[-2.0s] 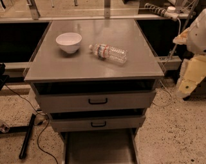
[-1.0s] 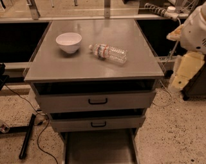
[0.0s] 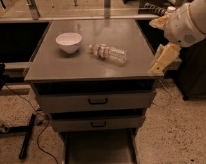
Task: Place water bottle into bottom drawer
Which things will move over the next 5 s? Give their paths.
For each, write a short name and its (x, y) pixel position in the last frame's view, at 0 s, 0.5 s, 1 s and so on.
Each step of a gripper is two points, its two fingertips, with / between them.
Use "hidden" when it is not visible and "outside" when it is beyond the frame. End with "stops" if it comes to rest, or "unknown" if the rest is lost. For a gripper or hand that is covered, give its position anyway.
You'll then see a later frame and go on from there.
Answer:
robot gripper with yellow fingers: (152, 74)/(149, 23) (148, 73)/(145, 27) (142, 73)/(140, 31) (134, 72)/(134, 36) (127, 71)/(129, 38) (122, 70)/(126, 38) (115, 68)/(124, 39) (111, 66)/(120, 42) (110, 62)/(116, 48) (111, 60)/(115, 49) (111, 60)/(115, 49)

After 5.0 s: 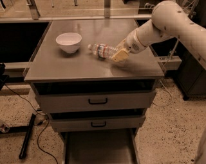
clear plastic water bottle: (108, 52) (109, 51) (111, 50) (122, 51) (139, 56) (149, 69) (151, 86) (149, 89) (141, 97) (133, 111) (127, 120)
robot gripper with yellow fingers: (111, 60)/(115, 49) (113, 59)/(117, 48) (115, 59)/(119, 47) (127, 61)/(130, 47) (146, 67)/(148, 51) (156, 80)/(158, 63) (159, 97)/(159, 80) (156, 100)/(156, 83) (149, 107)/(149, 92) (140, 121)/(140, 106) (133, 130)/(134, 116)

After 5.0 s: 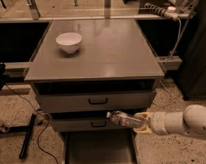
clear plastic water bottle: (127, 120) (125, 123) (123, 126) (121, 129) (119, 132) (118, 133) (117, 134) (114, 139) (112, 142) (111, 145) (111, 147)
robot gripper with yellow fingers: (133, 130)/(134, 116) (131, 133)/(132, 119) (129, 135)/(130, 123) (126, 138)/(128, 125) (124, 140)/(126, 128) (123, 141)/(124, 129) (121, 142)/(123, 130) (119, 146)/(120, 135) (117, 150)/(118, 139) (115, 152)/(116, 142) (115, 154)/(116, 143)

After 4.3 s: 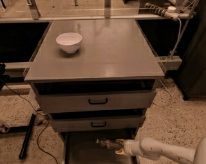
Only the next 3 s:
clear plastic water bottle: (111, 144) (111, 146) (111, 148) (111, 149) (111, 149) (111, 150) (110, 153)
robot gripper with yellow fingers: (115, 152)/(116, 141) (115, 154)/(116, 143) (115, 155)/(117, 145) (116, 156)/(117, 146) (116, 156)/(117, 146) (116, 158)/(118, 144) (118, 163)/(121, 138)

